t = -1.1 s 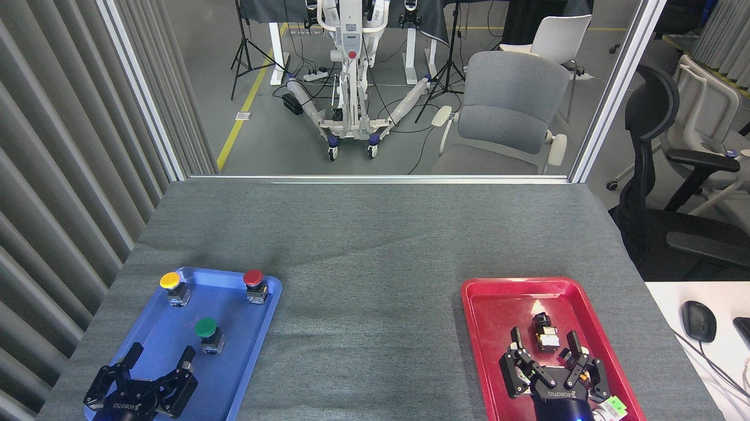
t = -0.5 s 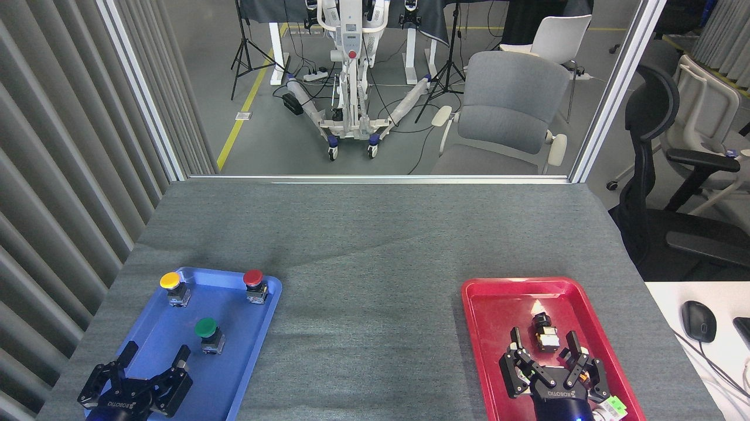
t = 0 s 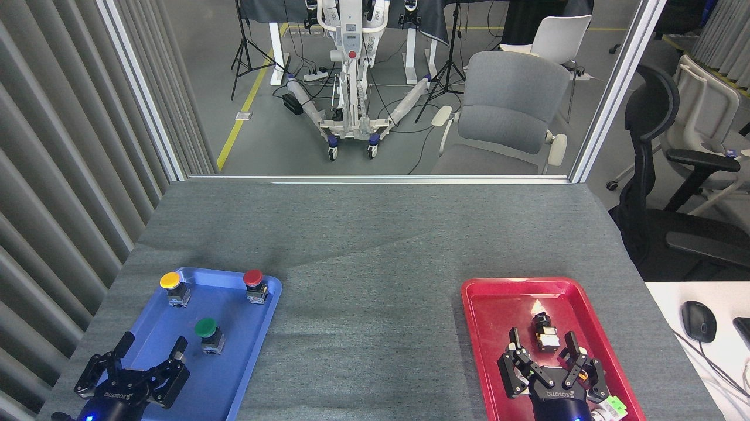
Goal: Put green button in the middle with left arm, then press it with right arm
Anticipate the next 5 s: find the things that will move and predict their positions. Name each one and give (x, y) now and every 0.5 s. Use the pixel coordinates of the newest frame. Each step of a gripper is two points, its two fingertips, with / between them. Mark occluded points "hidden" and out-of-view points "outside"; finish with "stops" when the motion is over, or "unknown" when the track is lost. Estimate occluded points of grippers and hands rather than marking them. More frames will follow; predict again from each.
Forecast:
green push button: (210, 336) (210, 336) (210, 336) (210, 336) (210, 336) (210, 336) (223, 335) (329, 336) (366, 345) stops
robot's left gripper: (131, 329)/(180, 333) (130, 328)/(179, 332) (130, 327)/(179, 331) (135, 334)/(184, 338) (179, 340)/(222, 346) (197, 330)/(218, 332) (214, 330)/(214, 330) (355, 335)/(355, 335) (358, 334)/(378, 351) (343, 324)/(379, 350) (176, 333)/(224, 341)

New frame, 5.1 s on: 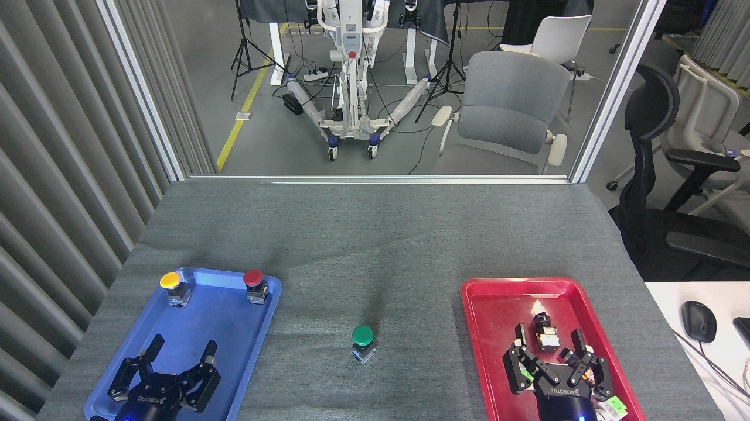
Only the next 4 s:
robot's left gripper: (162, 332)/(211, 337) (152, 324)/(200, 326) (140, 291)/(188, 294) (138, 298)/(186, 302) (147, 287)/(192, 292) (128, 275)/(173, 281) (129, 276)/(173, 283) (127, 272)/(171, 278) (122, 276)/(166, 281)
robot's right gripper: (573, 329)/(521, 325) (573, 329)/(521, 325) (574, 330)/(521, 325) (522, 327)/(492, 327) (399, 311)/(394, 313) (360, 328)/(356, 330) (360, 335)/(355, 337) (406, 299)/(359, 313) (503, 322)/(455, 330)

